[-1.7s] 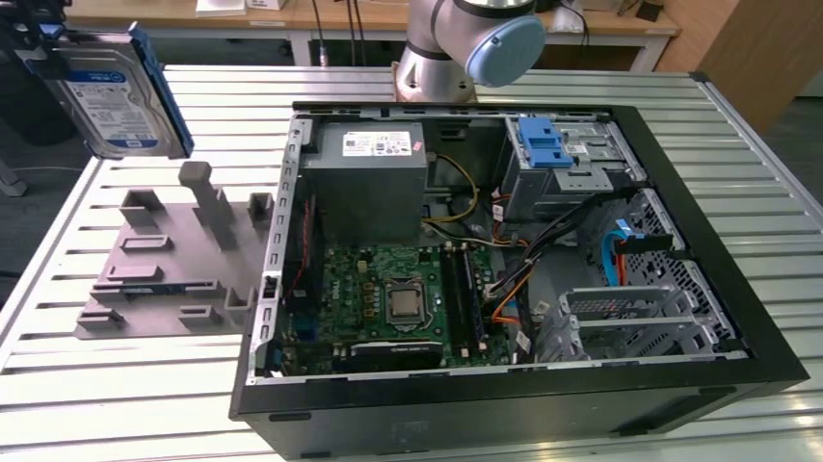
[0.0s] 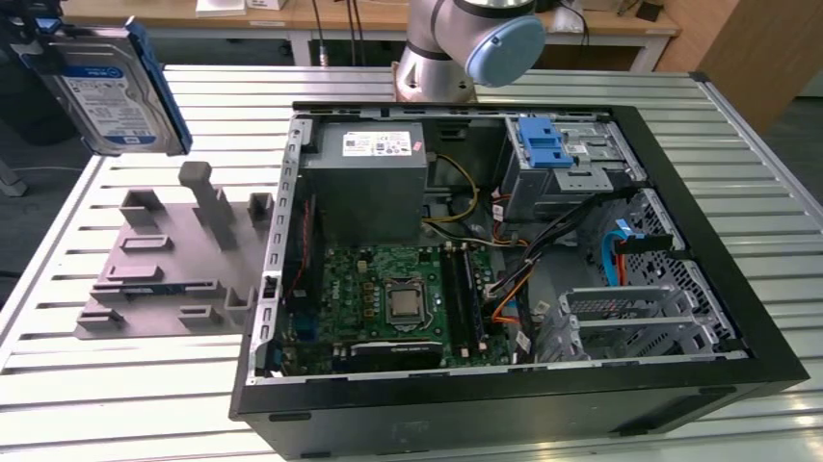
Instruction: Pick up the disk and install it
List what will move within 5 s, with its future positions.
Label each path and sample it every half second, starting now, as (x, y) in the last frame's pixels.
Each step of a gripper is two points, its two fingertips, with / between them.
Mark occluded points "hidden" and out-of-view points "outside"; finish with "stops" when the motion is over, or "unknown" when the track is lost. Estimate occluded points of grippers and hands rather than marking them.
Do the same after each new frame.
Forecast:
hard disk in blue caddy: (112, 90) (111, 88) (111, 87) (110, 86) (109, 83) (108, 81) (106, 78) (104, 75) (102, 72) (100, 69) (97, 65)
gripper: (70, 59)/(58, 74) (69, 57)/(57, 73) (68, 56)/(56, 71) (67, 54)/(54, 69) (66, 52)/(53, 67) (64, 49)/(51, 64) (62, 46)/(50, 62) (60, 44)/(47, 59) (59, 40)/(45, 55) (57, 37)/(43, 52) (54, 33)/(40, 48)

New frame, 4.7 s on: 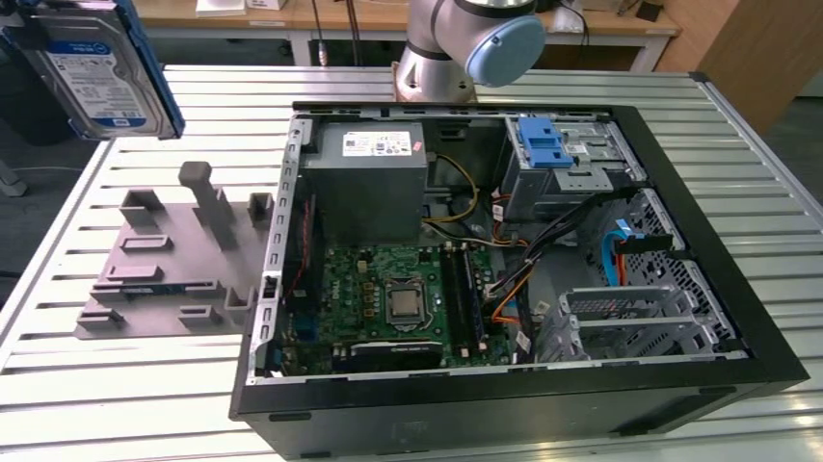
hard disk in blue caddy: (99, 68) (96, 64) (93, 59) (91, 55) (88, 50) (85, 46) (82, 41) (79, 36) (77, 32) (75, 28) (73, 24)
gripper: (55, 35)/(42, 50) (53, 31)/(39, 46) (49, 25)/(35, 40) (45, 19)/(31, 34) (42, 13)/(27, 28) (38, 8)/(24, 22) (35, 2)/(20, 17) outside/(16, 11) outside/(12, 5) outside outside

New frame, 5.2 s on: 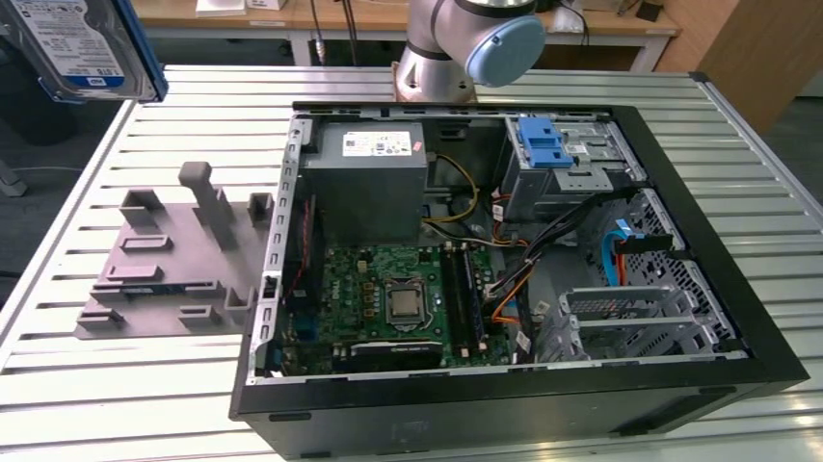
hard disk in blue caddy: (72, 22) (73, 23) (74, 24) (75, 25) (76, 26) (80, 26) (85, 27) (90, 28) (94, 29) stops
gripper: outside outside outside outside outside outside outside outside stops

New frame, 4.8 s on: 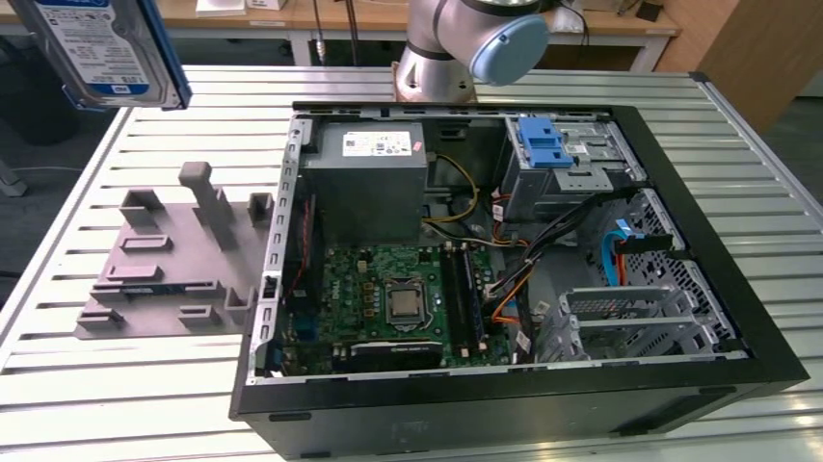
gripper: outside/(31, 0) outside/(33, 0) outside/(33, 1) outside/(36, 1) outside/(38, 1) outside/(38, 2) outside/(39, 2) outside/(39, 3) outside/(42, 3) stops

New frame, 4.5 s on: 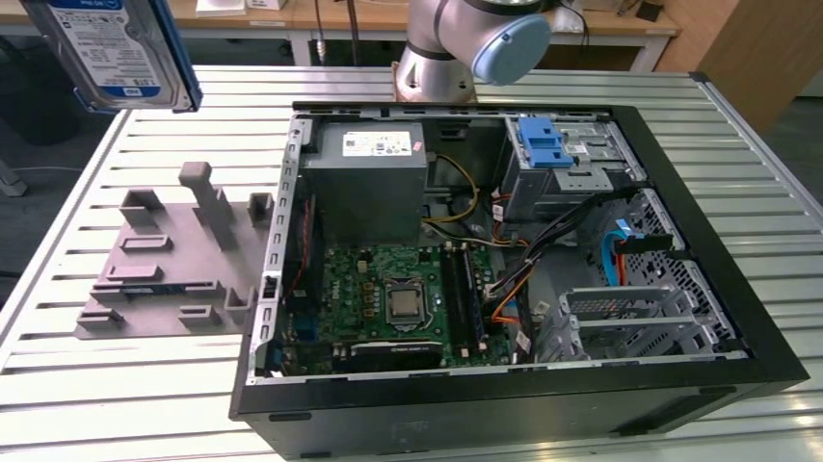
hard disk in blue caddy: (109, 32) (112, 33) (114, 34) (116, 34) (118, 35) (119, 35) (121, 36) (124, 36) stops
gripper: outside/(45, 3) outside/(48, 3) outside/(51, 4) outside/(53, 4) outside/(56, 6) outside/(56, 6) outside/(59, 6) outside/(62, 7) stops

